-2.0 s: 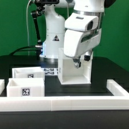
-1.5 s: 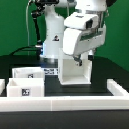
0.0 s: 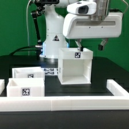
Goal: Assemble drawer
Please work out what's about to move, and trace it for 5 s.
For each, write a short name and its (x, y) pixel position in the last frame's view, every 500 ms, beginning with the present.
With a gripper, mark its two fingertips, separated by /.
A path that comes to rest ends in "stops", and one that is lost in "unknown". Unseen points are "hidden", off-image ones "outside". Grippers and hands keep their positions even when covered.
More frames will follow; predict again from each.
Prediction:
white drawer housing: (75, 66) (75, 66) (75, 66) (75, 66) (74, 66) (74, 66) (74, 69) (80, 74) (85, 77) (86, 76) (84, 76)
gripper: (82, 51)/(99, 50) (81, 44)/(97, 44) (79, 54)/(94, 53) (82, 55)/(91, 54) (86, 55)/(87, 55) (86, 55)/(87, 55) (86, 57)/(87, 57) (96, 61)/(97, 61) (100, 63)/(101, 63) (102, 63)/(104, 63) (104, 63)/(105, 63)

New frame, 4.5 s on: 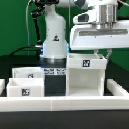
white drawer housing: (86, 76) (84, 76) (89, 75) (93, 77) (100, 77) (101, 78) (101, 79) stops
gripper: (102, 63)/(104, 63) (104, 63)/(105, 63) (106, 63)/(108, 63) (107, 66)/(108, 66) (109, 66)/(110, 66) (110, 68)/(111, 68) (112, 70)/(113, 70) (110, 68)/(116, 69) (101, 58)/(120, 58) (98, 52)/(120, 51) (90, 52)/(113, 50)

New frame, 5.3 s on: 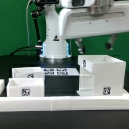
white drawer with knob: (26, 90) (26, 90) (26, 90) (26, 90) (26, 90) (26, 90) (26, 90) (26, 90) (25, 91) (26, 88) (27, 88)
gripper: (85, 52)/(107, 49) (50, 53)/(71, 50) (47, 55)/(68, 51) (28, 72)/(49, 69) (25, 77)/(46, 74) (27, 81)/(48, 78) (29, 90)/(50, 87) (32, 92)/(48, 90) (38, 91)/(40, 91) (39, 90)/(40, 90) (39, 87)/(40, 86)

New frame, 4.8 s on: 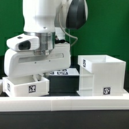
white drawer with knob: (26, 87) (28, 88) (31, 89) (33, 88) (34, 88) (39, 89) (43, 89) (48, 89) (51, 89) (56, 89) (63, 90)
gripper: (39, 86)/(40, 86) (37, 87)/(38, 86) (35, 86)/(36, 86) (35, 85)/(35, 84) (33, 86)/(33, 85) (38, 86)/(38, 86) (42, 88)/(42, 87) (43, 88)/(43, 88) (46, 88)/(46, 87) (48, 88)/(48, 87) (59, 88)/(59, 88)

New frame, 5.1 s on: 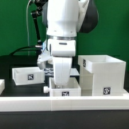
white drawer housing: (102, 80) (102, 80) (102, 80) (102, 80) (102, 80) (103, 79) (103, 79) (104, 79) stops
white drawer with knob: (64, 90) (67, 90) (70, 91) (69, 91) (71, 90) (73, 90) (75, 90) (76, 90) (77, 90) stops
gripper: (58, 88)/(58, 88) (62, 89)/(62, 88) (61, 89)/(61, 88) (62, 89)/(62, 88) (63, 89)/(63, 88) (65, 89)/(65, 89) (67, 89)/(67, 89) (70, 89)/(69, 89) (71, 91)/(69, 87) (72, 88)/(69, 81) (57, 84)/(54, 77)

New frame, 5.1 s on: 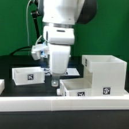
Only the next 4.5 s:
white drawer with knob: (77, 91) (77, 91) (77, 91) (80, 90) (83, 90) (86, 90) (89, 89) (91, 89) stops
gripper: (54, 84)/(52, 77) (52, 88)/(50, 80) (48, 94)/(47, 85) (59, 94)/(57, 86) (64, 94)/(62, 86) (72, 93)/(67, 86) (76, 93)/(71, 86) (75, 93)/(70, 85) (75, 92)/(68, 85) (76, 93)/(70, 86)

